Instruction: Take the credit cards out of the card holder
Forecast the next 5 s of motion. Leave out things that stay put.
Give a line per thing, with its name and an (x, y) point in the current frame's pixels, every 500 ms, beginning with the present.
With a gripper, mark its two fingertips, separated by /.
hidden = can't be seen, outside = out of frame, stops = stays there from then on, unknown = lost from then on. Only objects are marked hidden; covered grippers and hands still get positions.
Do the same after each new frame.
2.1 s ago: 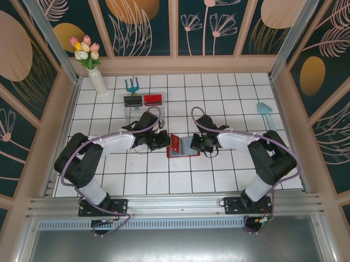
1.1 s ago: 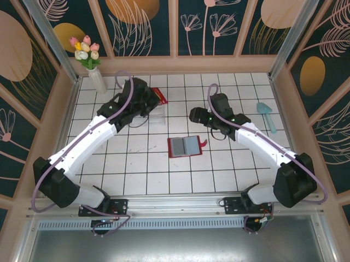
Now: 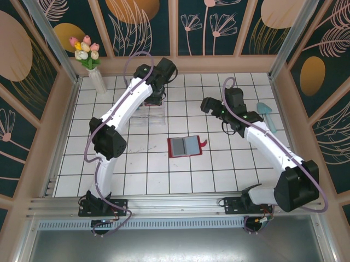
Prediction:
robot's left gripper: (154, 96)/(154, 96) (154, 98)/(154, 98) (156, 97)/(156, 97) (156, 98)/(156, 97) (154, 98)/(154, 98) (155, 98)/(155, 95) (155, 93)/(156, 86) (149, 99)/(152, 94) (166, 137)/(168, 136) (173, 145)/(176, 143) (172, 147)/(176, 144)
robot's right gripper: (205, 103)/(223, 108) (206, 101)/(223, 107) (206, 101)/(223, 107) (206, 102)/(223, 108) (206, 103)/(223, 108) (206, 103)/(223, 109) (205, 104)/(222, 109) (192, 118)/(200, 119) (189, 139)/(189, 139) (189, 143)/(189, 143) (189, 144)/(190, 144)

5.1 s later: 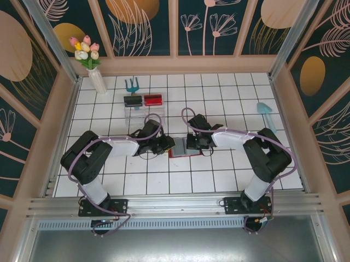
black credit card: (178, 147) (179, 146) (181, 145) (184, 144) (187, 144) stops
robot's left gripper: (172, 147)/(175, 144) (174, 147)/(177, 145) (179, 143)/(183, 141) (183, 140)/(184, 139) (185, 141)/(187, 140) stops
robot's right gripper: (189, 144)/(190, 144) (189, 144)/(190, 144) (189, 144)/(189, 144) (194, 141)/(194, 141) (195, 142)/(195, 142) (195, 143)/(195, 143) (196, 142)/(196, 142) (194, 136)/(198, 136) (187, 142)/(193, 142) (186, 148)/(193, 148) (186, 145)/(196, 144)

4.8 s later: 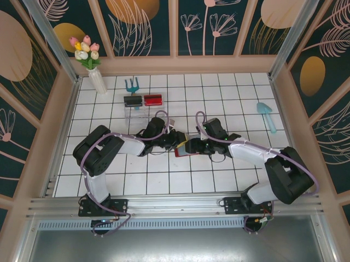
robot's left gripper: (187, 141)/(189, 139) (189, 139)/(191, 137) (188, 140)/(191, 137) (187, 141)/(190, 138) (185, 142)/(190, 138) (189, 137)/(194, 133) (188, 141)/(193, 137) stops
robot's right gripper: (185, 147)/(195, 147) (186, 146)/(197, 146) (191, 144)/(201, 144) (191, 145)/(200, 145) (186, 145)/(194, 145) (185, 144)/(194, 144) (185, 144)/(194, 144) (184, 144)/(193, 144) (185, 143)/(194, 143) (194, 142)/(201, 143) (194, 143)/(202, 144)

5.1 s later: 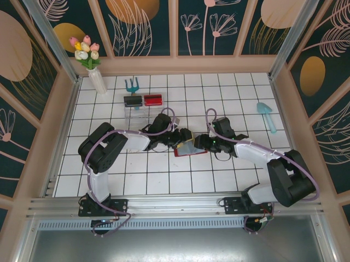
black credit card: (194, 142) (192, 143) (192, 144) (192, 145) (192, 144) (192, 144) (192, 143) (186, 143) stops
robot's left gripper: (187, 142)/(194, 138) (184, 145)/(191, 140) (181, 138)/(187, 135) (180, 138)/(185, 136) (175, 148)/(180, 146) stops
robot's right gripper: (195, 142)/(202, 144) (199, 143)/(207, 144) (197, 141)/(202, 141) (194, 142)/(199, 143) (194, 143)/(199, 144) (195, 143)/(200, 143) (191, 142)/(196, 143) (182, 141)/(187, 141) (188, 140)/(194, 140) (180, 136)/(186, 136) (179, 134)/(185, 134)

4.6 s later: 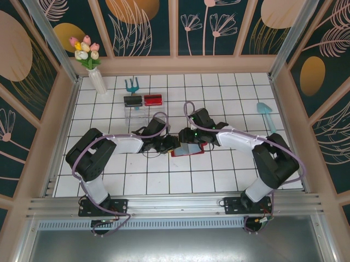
robot's right gripper: (180, 137)/(186, 137) (179, 133)/(186, 134) (186, 133)/(192, 134) (179, 131)/(184, 132) (183, 140)/(189, 140) (180, 145)/(186, 144) (181, 146)/(187, 145) (185, 145)/(192, 145) (180, 148)/(187, 147) (181, 147)/(187, 147) (186, 145)/(191, 145)

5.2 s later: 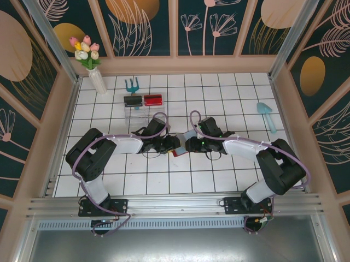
black credit card: (181, 142) (180, 142) (181, 141) (181, 143) (180, 144) (180, 144) (180, 144) (180, 143) (185, 134) (190, 124) (174, 106)
robot's left gripper: (176, 148)/(181, 145) (176, 148)/(181, 145) (176, 148)/(181, 145) (174, 148)/(179, 146) (167, 143)/(171, 141) (175, 146)/(176, 146) (174, 147)/(176, 146) (174, 147)/(176, 146) (174, 146)/(176, 146) (172, 143)/(175, 142) (135, 111)/(149, 101)
robot's right gripper: (186, 146)/(192, 146) (182, 145)/(190, 145) (183, 146)/(189, 145) (190, 140)/(195, 140) (190, 136)/(194, 136) (184, 138)/(186, 138) (185, 142)/(187, 142) (184, 142)/(185, 142) (189, 141)/(189, 141) (199, 128)/(199, 128) (179, 99)/(179, 99)

